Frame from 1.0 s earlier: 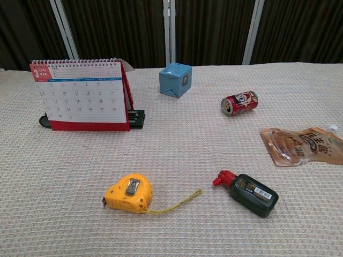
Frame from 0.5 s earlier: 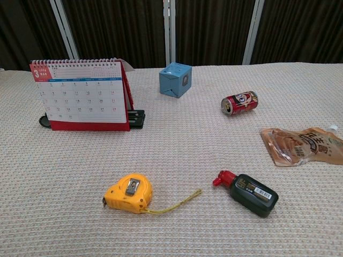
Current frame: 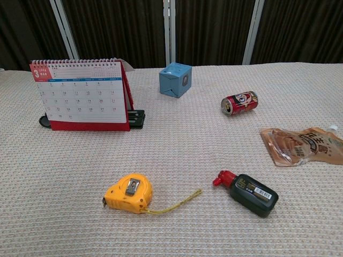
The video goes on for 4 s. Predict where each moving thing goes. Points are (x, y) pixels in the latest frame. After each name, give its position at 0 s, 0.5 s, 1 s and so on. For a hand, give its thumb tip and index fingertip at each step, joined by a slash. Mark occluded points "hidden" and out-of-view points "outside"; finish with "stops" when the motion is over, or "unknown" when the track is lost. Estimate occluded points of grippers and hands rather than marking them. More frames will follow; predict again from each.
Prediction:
red and white desk calendar: (83, 95) (83, 95) (83, 95) (84, 95) (88, 94) (89, 92) (89, 91) (89, 94) (89, 94)
black folding stand: (92, 119) (92, 119) (92, 119) (93, 119) (97, 119) stops
left robot hand: outside (4, 143)/(14, 111) (23, 146)/(40, 115) (37, 142)/(53, 112) (57, 134)/(72, 103) (62, 83)/(78, 50) (60, 78)/(75, 24) (49, 104)/(70, 53) (46, 90)/(62, 31)

